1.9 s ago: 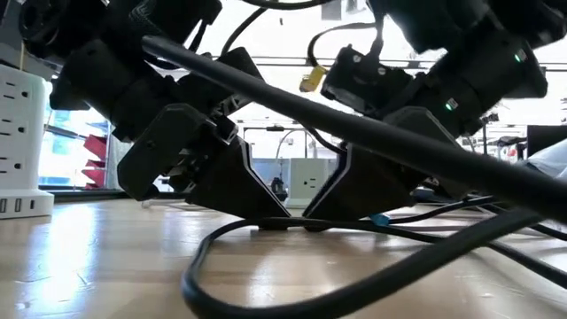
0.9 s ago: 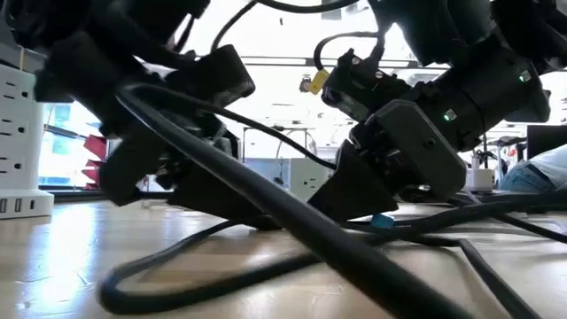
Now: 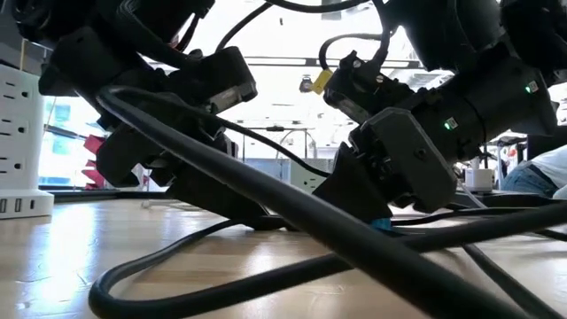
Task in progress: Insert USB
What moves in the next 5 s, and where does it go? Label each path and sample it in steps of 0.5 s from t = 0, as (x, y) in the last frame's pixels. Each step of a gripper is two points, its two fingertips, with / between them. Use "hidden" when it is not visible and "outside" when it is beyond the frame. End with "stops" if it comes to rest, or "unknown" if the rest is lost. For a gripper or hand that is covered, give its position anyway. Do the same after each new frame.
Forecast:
black USB cable: (315, 226) (315, 226) (288, 218) (273, 210) (281, 206) (291, 202) (299, 199) (303, 199) (310, 199) (313, 193) (315, 191)
robot's left gripper: (253, 241)/(252, 242) (261, 233)/(261, 233) (236, 144)/(236, 144) (113, 47)/(112, 46) outside outside (5, 42)/outside (65, 67)/(2, 50) (64, 75)/outside (47, 82)/outside (39, 77)/outside
robot's right gripper: (289, 242)/(291, 239) (285, 237)/(286, 235) (276, 209)/(276, 209) (225, 161)/(225, 161) (233, 176)/(233, 176) (239, 185)/(239, 185) (242, 191)/(242, 191) (242, 191)/(242, 191) (248, 200)/(248, 200) stops

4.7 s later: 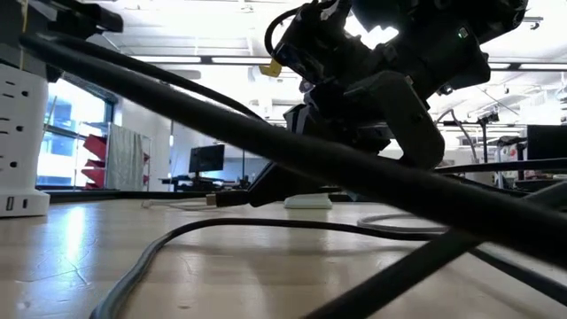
black USB cable: (315, 191) (315, 191) (315, 191) (264, 162) (252, 169) (257, 182) (257, 182) (196, 194) (132, 220) (112, 216) (105, 215)
white power strip tower: (18, 143) (15, 144) (16, 142) (22, 133) (27, 130) (24, 135) stops
robot's left gripper: (52, 81)/outside (38, 82)/outside (22, 93)/outside (44, 84)/outside (77, 90)/(37, 81) (81, 65)/(33, 48) outside outside outside outside outside
robot's right gripper: (249, 201)/(249, 201) (249, 201)/(249, 201) (249, 202)/(249, 202) (195, 137)/(195, 137) (164, 170)/(164, 170) (167, 177)/(167, 177) (167, 177)/(167, 177) (138, 155)/(138, 155) (87, 201)/(87, 201) (101, 204)/(101, 204) (88, 197)/(88, 197)

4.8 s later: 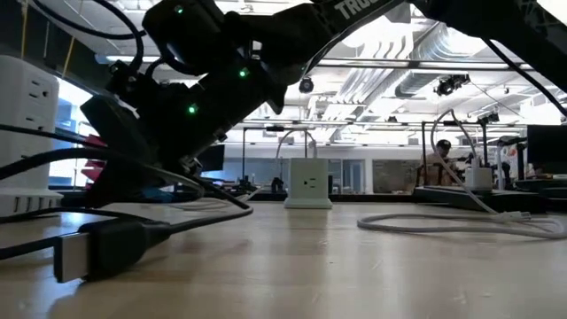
robot's right gripper: (91, 201)/(91, 201) (87, 197)/(87, 197) (86, 199)/(86, 199) (84, 199)/(84, 199) (91, 204)/(91, 204) (92, 209)/(92, 209) (94, 235)/(94, 235) (87, 230)/(87, 230) (85, 230)/(85, 230) stops

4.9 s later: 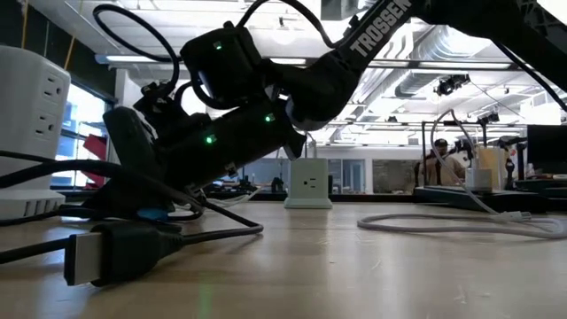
black USB cable: (113, 222) (119, 220) (117, 221) (115, 221) (119, 221) (123, 224) (125, 225) (126, 224) stops
robot's right gripper: (81, 224)/(81, 224) (85, 220)/(85, 220) (88, 212)/(88, 212) (83, 207)/(83, 207) (86, 203)/(86, 203) (86, 194)/(86, 194) (98, 208)/(98, 208) (79, 194)/(79, 194) (91, 200)/(91, 200) stops

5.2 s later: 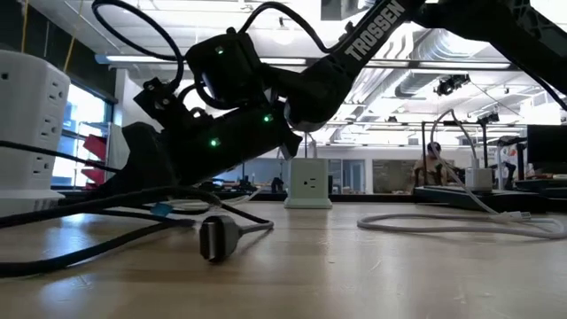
white power strip tower: (28, 136) (31, 136) (37, 137) (36, 138) (35, 138) (35, 138) (36, 138) stops
robot's right gripper: (87, 201)/(87, 201) (90, 207)/(90, 207) (108, 212)/(108, 212) (116, 201)/(116, 201) (103, 217)/(103, 217) (102, 215)/(102, 215) (104, 206)/(104, 206) (120, 200)/(120, 200) (118, 208)/(118, 208) (116, 198)/(116, 198) (114, 202)/(114, 202)

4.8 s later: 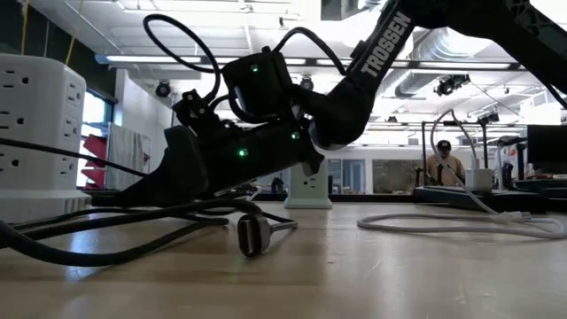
black USB cable: (137, 230) (136, 231) (135, 231) (135, 230) (131, 234) (132, 234) (132, 234) (139, 220) (155, 186) (142, 204) (142, 206)
robot's left gripper: outside outside outside (6, 206)/(6, 206) (9, 206)/(9, 206) (24, 209)/(24, 209) (9, 207)/(9, 207) outside (39, 26)/(39, 26) (76, 29)/(76, 29) outside
robot's right gripper: (115, 199)/(115, 199) (116, 204)/(116, 204) (113, 202)/(113, 202) (106, 199)/(106, 199) (102, 190)/(102, 190) (99, 193)/(99, 193) (98, 190)/(102, 191) (122, 146)/(136, 154) (214, 53)/(214, 64) (288, 97)/(274, 107) outside/(343, 16)

